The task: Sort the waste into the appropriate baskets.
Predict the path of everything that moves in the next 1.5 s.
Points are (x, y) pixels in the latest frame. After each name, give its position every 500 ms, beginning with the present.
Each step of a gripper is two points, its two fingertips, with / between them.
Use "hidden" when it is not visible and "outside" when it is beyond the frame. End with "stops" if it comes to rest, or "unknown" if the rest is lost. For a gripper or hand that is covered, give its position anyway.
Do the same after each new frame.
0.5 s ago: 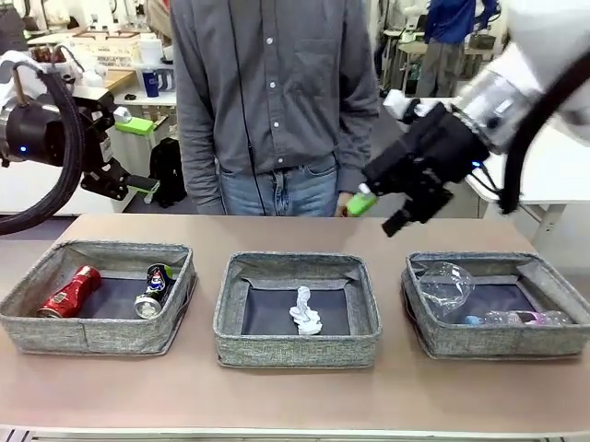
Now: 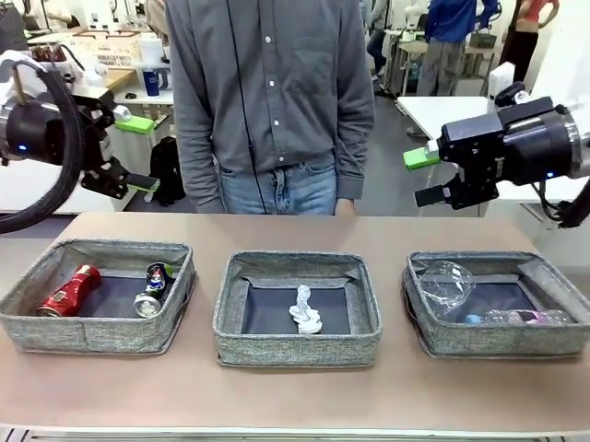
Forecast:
robot's right gripper: (414, 201)/(402, 163) (411, 220)/(392, 191) stops

